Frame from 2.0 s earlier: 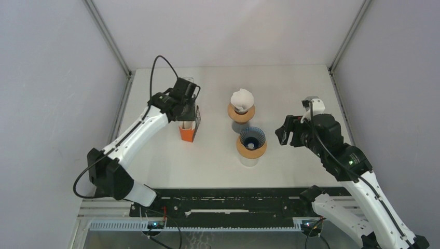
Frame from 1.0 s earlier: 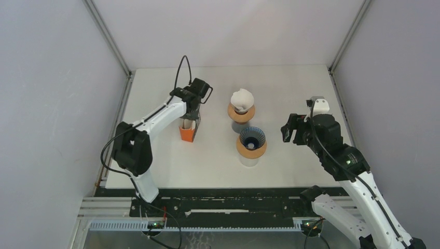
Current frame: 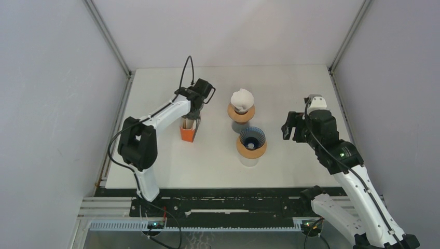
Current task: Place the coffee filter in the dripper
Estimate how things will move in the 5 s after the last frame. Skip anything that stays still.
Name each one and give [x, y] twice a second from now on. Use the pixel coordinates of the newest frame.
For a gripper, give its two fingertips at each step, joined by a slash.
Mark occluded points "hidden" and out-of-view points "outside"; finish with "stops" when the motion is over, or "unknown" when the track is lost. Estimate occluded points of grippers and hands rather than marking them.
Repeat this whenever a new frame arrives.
white paper coffee filter: [190, 123] [190, 122] [189, 120] [188, 117] [188, 112] [189, 105] [207, 108] [228, 116] [236, 118] stops
robot's left gripper: [186, 117]/[188, 117] [186, 115]/[187, 116] [185, 114]/[186, 114] [184, 111]/[184, 111] [181, 106]/[181, 106] [184, 100]/[184, 100] [204, 104]/[204, 104] [225, 115]/[225, 115] [232, 119]/[232, 119] [233, 120]/[233, 120] [235, 121]/[235, 121]
robot's right gripper: [283, 127]/[301, 127] [284, 126]/[301, 127] [283, 127]/[301, 127] [283, 127]/[300, 127] [280, 128]/[297, 126] [270, 128]/[285, 123] [255, 131]/[267, 119] [236, 135]/[249, 122] [233, 134]/[247, 122] [240, 131]/[245, 127] [246, 128]/[246, 128]

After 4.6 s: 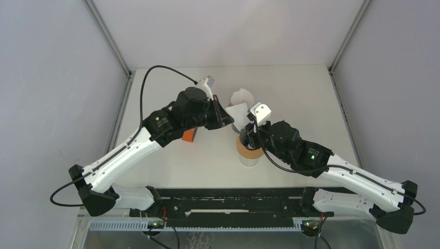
white paper coffee filter: [238, 116] [239, 118] [241, 120] [243, 124] [243, 125] [244, 123] [244, 122] [243, 127] [242, 129] [244, 130] [247, 130]
robot's left gripper: [233, 120]/[233, 120] [235, 122]/[235, 122] [236, 123]/[236, 123] [238, 125]/[238, 125] [238, 127]/[238, 127] [239, 128]/[239, 128] [239, 129]/[239, 129] [239, 131]/[239, 131] [241, 131]/[241, 131] [244, 132]/[244, 132] [246, 131]/[246, 131]
robot's right gripper: [242, 130]/[245, 127] [246, 129]/[247, 128] [241, 136]/[250, 128] [245, 133]/[253, 127] [243, 138]/[254, 129] [243, 138]/[254, 129] [248, 134]/[256, 129] stops

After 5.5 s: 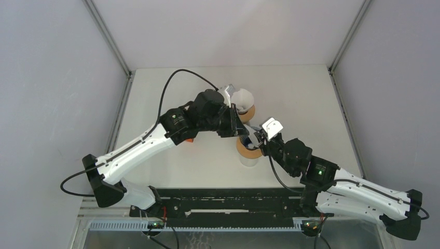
robot's left gripper: [247, 133]/[248, 133] [233, 126]/[248, 125] [229, 122]/[246, 120] [236, 124]/[253, 123] [238, 126]/[256, 125] [239, 130]/[254, 129] [234, 132]/[248, 132] [234, 132]/[248, 133] [234, 135]/[246, 136] [233, 137]/[244, 138] [232, 138]/[243, 139]
robot's right gripper: [254, 131]/[254, 131] [255, 130]/[255, 130] [258, 133]/[258, 133] [259, 135]/[259, 135] [258, 135]/[258, 135] [258, 136]/[258, 136] [258, 137]/[258, 137] [257, 136]/[257, 136] [263, 133]/[263, 133] [264, 133]/[270, 132] [261, 135]/[271, 133]

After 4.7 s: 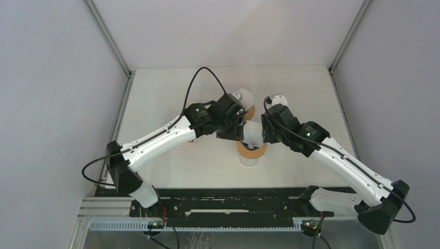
robot's left gripper: [232, 136]/[243, 138] [233, 139]/[243, 141] [233, 139]/[243, 141] [233, 139]/[243, 141] [233, 139]/[244, 140] [233, 139]/[244, 140] [233, 140]/[244, 141] [232, 138]/[245, 141] [233, 134]/[247, 137] [226, 125]/[243, 126] [178, 116]/[196, 110]
robot's right gripper: [264, 134]/[271, 132] [261, 137]/[272, 135] [254, 135]/[270, 132] [255, 140]/[270, 137] [255, 138]/[270, 135] [258, 135]/[274, 132] [258, 138]/[274, 135] [258, 137]/[274, 134] [257, 136]/[272, 133] [259, 131]/[276, 127] [289, 117]/[311, 117]

